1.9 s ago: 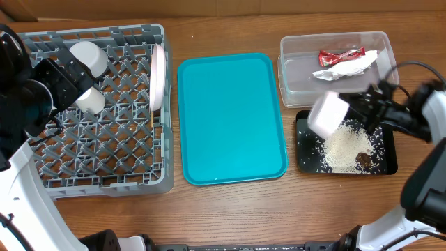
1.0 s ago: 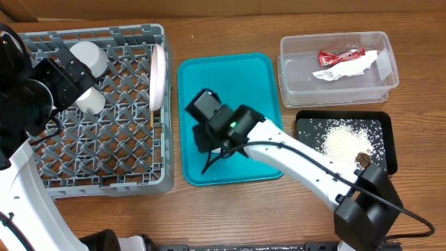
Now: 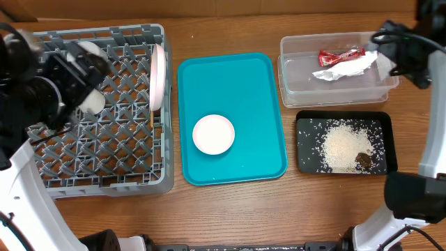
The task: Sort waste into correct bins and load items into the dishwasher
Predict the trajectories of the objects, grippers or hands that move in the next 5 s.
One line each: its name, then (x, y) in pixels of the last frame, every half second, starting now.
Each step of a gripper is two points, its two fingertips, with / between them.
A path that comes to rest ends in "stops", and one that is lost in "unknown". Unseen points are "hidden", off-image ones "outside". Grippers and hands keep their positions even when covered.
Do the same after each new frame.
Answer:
pink bowl: (213, 135) (213, 135) (213, 135) (213, 135) (216, 137) (217, 119) (194, 81) (78, 74) (48, 83) (45, 97) (44, 113)
robot's left gripper: (84, 98)/(111, 62) (220, 104)/(246, 103) (228, 138)/(248, 141) (230, 136)/(255, 141) (224, 141)/(244, 144) (238, 147)/(238, 147) (214, 72)/(214, 72) (76, 55)/(76, 55) (40, 68)/(40, 68) (40, 93)/(40, 93) (49, 111)/(42, 105)
robot's right gripper: (377, 50)/(412, 75) (393, 52)/(427, 79) stops

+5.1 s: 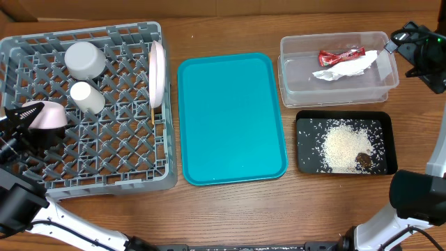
robot's left gripper: (60, 121)/(44, 104) (40, 129)/(36, 104) (36, 107)/(36, 107) (18, 128)/(18, 128) (48, 114)/(48, 114) (60, 98)/(60, 98) (67, 109)/(67, 109) (94, 148)/(113, 128) (107, 175)/(131, 145) (120, 110)/(155, 109) (139, 137)/(175, 145)

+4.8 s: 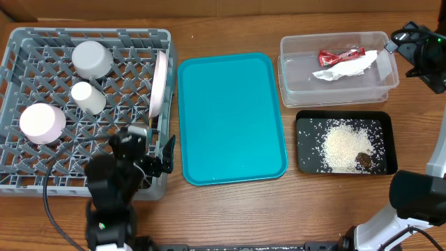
robot's left gripper: (138, 128)/(173, 136) (138, 140)/(175, 148) (131, 146)/(168, 149) (126, 148)/(162, 147) stops
robot's right gripper: (393, 52)/(427, 79) (393, 52)/(427, 79) (393, 52)/(427, 79) (393, 52)/(427, 79) (393, 52)/(427, 79) (427, 11)/outside (362, 125)/(399, 134) (335, 137)/(372, 134) (330, 139)/(366, 138) stops

